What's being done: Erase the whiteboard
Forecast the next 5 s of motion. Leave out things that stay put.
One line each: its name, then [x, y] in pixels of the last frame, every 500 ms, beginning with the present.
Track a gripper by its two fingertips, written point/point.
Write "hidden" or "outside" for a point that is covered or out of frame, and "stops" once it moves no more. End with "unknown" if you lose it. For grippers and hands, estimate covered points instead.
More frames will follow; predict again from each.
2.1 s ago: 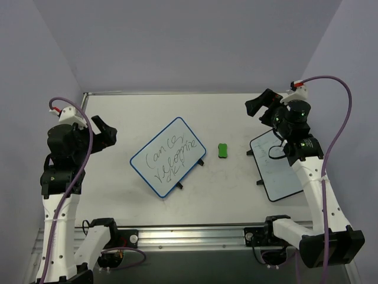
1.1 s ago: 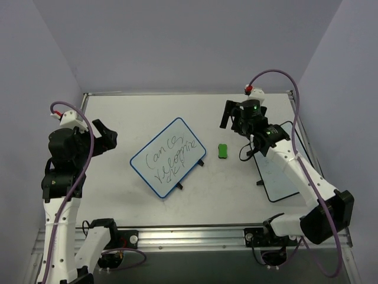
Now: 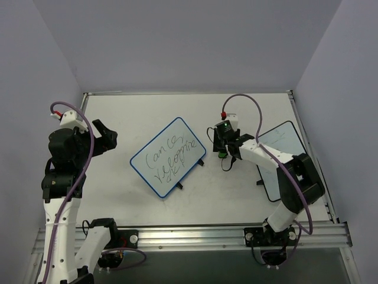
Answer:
green eraser: [223, 151] [223, 151] [223, 151] [223, 151] [223, 151] [223, 151] [223, 151] [223, 147] [225, 143] [227, 140] hidden
robot's left gripper: [95, 139]/[116, 133] [95, 139]/[116, 133] [95, 139]/[116, 133] [96, 139]/[116, 133] [96, 140]/[116, 133] [96, 140]/[116, 133] [96, 140]/[116, 133] [97, 140]/[117, 133] [100, 141]/[119, 133] [101, 143]/[120, 134] [110, 143]/[126, 132]
robot's right gripper: [218, 146]/[227, 147] [217, 149]/[225, 149] [218, 150]/[226, 150] [220, 148]/[226, 148] [219, 149]/[226, 149] [220, 149]/[226, 149] [220, 148]/[225, 148] [219, 146]/[224, 146] [221, 137]/[226, 137] [217, 139]/[222, 139] [182, 148]/[187, 147]

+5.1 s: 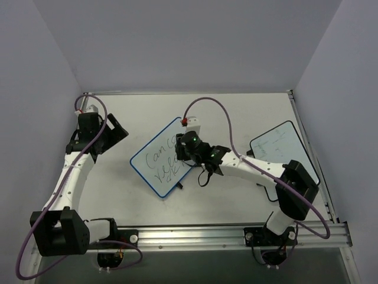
robot's left gripper: [111, 144]/[127, 133] [125, 150]/[131, 146] [130, 147]/[130, 147] [131, 146]/[131, 146] [133, 146]/[133, 146] [136, 146]/[136, 146] [140, 147]/[140, 147] [141, 147]/[141, 147] stops
robot's right gripper: [176, 150]/[181, 149] [145, 164]/[150, 162] [143, 163]/[148, 161] [142, 162]/[147, 160] [146, 163]/[151, 161] [157, 156]/[162, 155] [156, 154]/[162, 153] [142, 162]/[147, 160] [155, 154]/[160, 153] [156, 152]/[162, 151] [143, 166]/[148, 164]

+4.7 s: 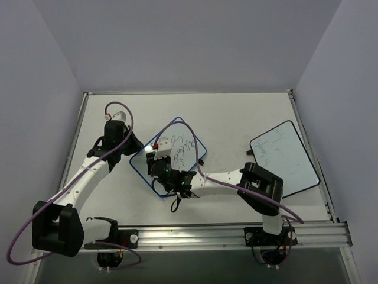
green eraser: hidden [148, 166] [160, 155] [157, 148] [163, 142] [168, 138] [171, 138] hidden hidden [178, 131] hidden
robot's right gripper: [148, 160]/[153, 158] [145, 165]/[150, 163] [158, 153]/[163, 152] [153, 146]/[159, 145] [164, 135]/[169, 135] [162, 137]/[167, 137] [163, 139]/[168, 138] [180, 131]/[185, 131] [164, 139]/[169, 138] [171, 131]/[176, 130] [185, 130]/[189, 130]

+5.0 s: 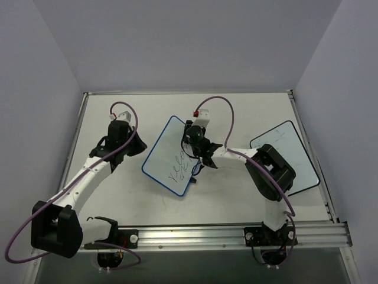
green eraser: hidden [180, 136] hidden hidden [184, 127] [182, 127] [184, 132] [189, 140] [183, 142] [183, 143] [190, 147]
robot's left gripper: [146, 146]/[146, 146] [147, 146]/[147, 146] [148, 147]/[148, 147] [150, 147]/[150, 147] [152, 146]/[152, 146] [154, 144]/[154, 144] [155, 144]/[155, 144] [154, 142]/[157, 141] [148, 138]/[159, 135] [146, 137]/[160, 133] [163, 137]/[173, 134]
robot's right gripper: [185, 130]/[189, 131] [176, 135]/[181, 135] [172, 134]/[177, 134] [184, 130]/[189, 131] [182, 130]/[187, 130] [176, 128]/[181, 129] [180, 133]/[185, 133] [186, 140]/[190, 141] [178, 143]/[183, 143] [179, 143]/[183, 144] [186, 147]/[190, 148]

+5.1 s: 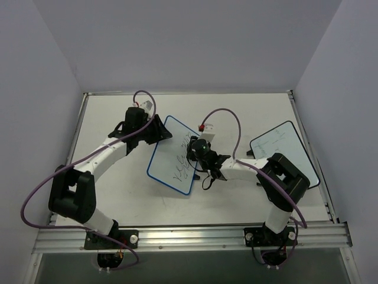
green eraser: [191, 149] [194, 153] [188, 157] [190, 150] [193, 145] [180, 144] [178, 146] [188, 146] [188, 144] [180, 138] [190, 141]
blue-framed whiteboard: [176, 155] [177, 151] [177, 147] stops
robot's left gripper: [164, 138]/[172, 135] [170, 132]/[172, 132] [173, 128]/[174, 127] stops
robot's right gripper: [188, 149]/[192, 149] [191, 153]/[195, 154] [184, 158]/[189, 158] [185, 153]/[190, 153] [192, 146]/[197, 146] [176, 144]/[181, 144] [174, 146]/[178, 146] [187, 146]/[191, 147] [184, 144]/[189, 145] [176, 138]/[180, 138] [186, 141]/[190, 142]

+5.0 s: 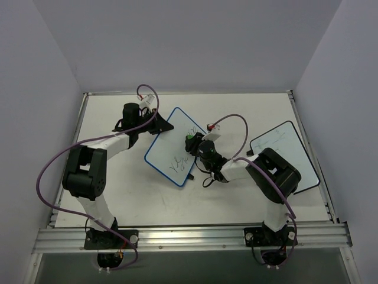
green eraser: [190, 141] [193, 143] [187, 134] [182, 123] [192, 132] [189, 125] [193, 128] [199, 134] [198, 131] [183, 119] [185, 122]
robot's right gripper: [186, 141]/[190, 142] [193, 148]/[197, 149] [184, 134]/[188, 135] [179, 123]/[183, 124] [190, 133]/[194, 134] [187, 125]/[191, 126] [185, 123]/[189, 124] [197, 134]/[201, 136] [196, 130]/[199, 131] [180, 118]/[184, 119] [185, 125]/[189, 126]

